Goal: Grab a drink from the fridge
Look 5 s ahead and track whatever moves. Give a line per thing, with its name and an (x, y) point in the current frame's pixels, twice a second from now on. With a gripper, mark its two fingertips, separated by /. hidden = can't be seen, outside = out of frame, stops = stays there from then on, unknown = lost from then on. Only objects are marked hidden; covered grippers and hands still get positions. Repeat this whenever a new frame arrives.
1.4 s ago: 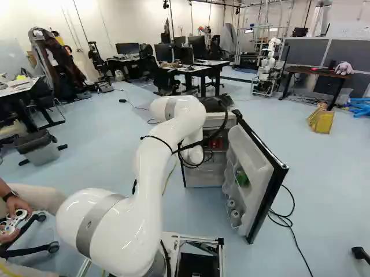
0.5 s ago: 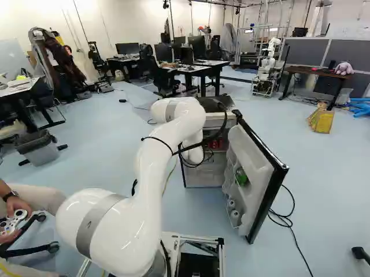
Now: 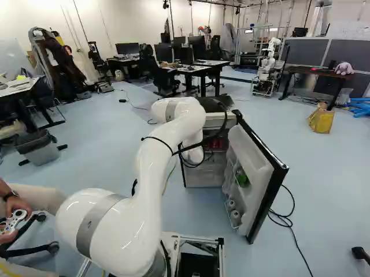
robot gripper: (196, 143)/(204, 143) (196, 142)/(204, 142) (196, 142)/(204, 142) (196, 142)/(204, 142) (196, 142)/(204, 142) (195, 141)/(204, 141) (195, 141)/(204, 141) (195, 140)/(204, 140) (195, 139)/(204, 139) (195, 137)/(203, 137) (194, 135)/(203, 135)

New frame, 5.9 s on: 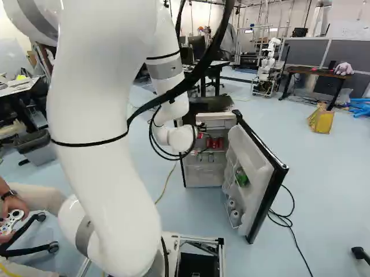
red soda can: (199, 133) (198, 132) (198, 130) (198, 125) (198, 119) (199, 114) (199, 110) (200, 108) (200, 107) stops
robot gripper: (194, 131)/(203, 131) (194, 129)/(203, 129) (194, 128)/(203, 128) (194, 122)/(203, 122) (194, 117)/(204, 117) (194, 111)/(204, 111) (195, 107)/(204, 107) (195, 105)/(205, 105) stops

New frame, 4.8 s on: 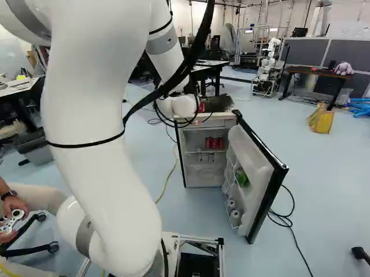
robot gripper: (196, 103)/(205, 103) (196, 102)/(206, 102) (196, 102)/(206, 102) (196, 102)/(206, 102) (196, 102)/(206, 102) (196, 102)/(206, 102) (196, 102)/(206, 102) (195, 102)/(206, 102) (192, 103)/(210, 103) (188, 103)/(213, 103) (187, 104)/(214, 104)

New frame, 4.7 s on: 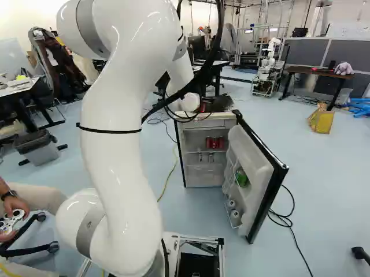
robot gripper: (187, 103)/(214, 103) (186, 104)/(214, 104) (185, 105)/(213, 105) (187, 106)/(216, 106) (192, 106)/(222, 106) (199, 106)/(230, 108) (208, 107)/(241, 111) (216, 109)/(251, 117) (226, 112)/(261, 122) (238, 115)/(272, 129) (248, 123)/(279, 138)

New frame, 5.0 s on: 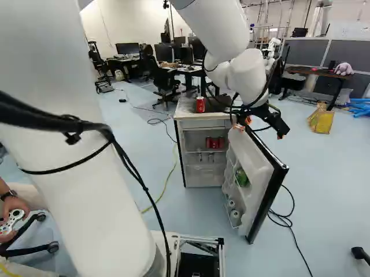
black mini fridge door: (252, 176) (252, 176) (252, 176) (252, 176) (252, 176) (252, 176) (252, 176) (251, 176) (248, 177) (246, 177) (242, 178)
robot gripper: (248, 123)/(279, 138) (257, 123)/(288, 139) (266, 124)/(297, 141) (273, 125)/(303, 143) (276, 132)/(305, 149) (274, 137)/(303, 155) (272, 143)/(300, 160) (270, 145)/(297, 163) (266, 146)/(293, 164) (263, 148)/(289, 165) (259, 149)/(285, 167)

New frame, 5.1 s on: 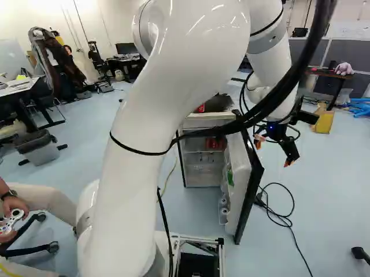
black mini fridge door: (240, 178) (236, 178) (228, 177) (225, 176) (221, 175) (219, 173) (217, 172) (216, 171) (216, 171) (214, 168) (212, 166)
robot gripper: (258, 149)/(284, 167) (253, 150)/(278, 168) (246, 149)/(269, 168) (240, 150)/(262, 169) (234, 151)/(255, 170) (228, 153)/(252, 172) (223, 158)/(250, 171) (219, 160)/(248, 169) (215, 159)/(245, 162) (212, 154)/(241, 152) (208, 150)/(236, 147)

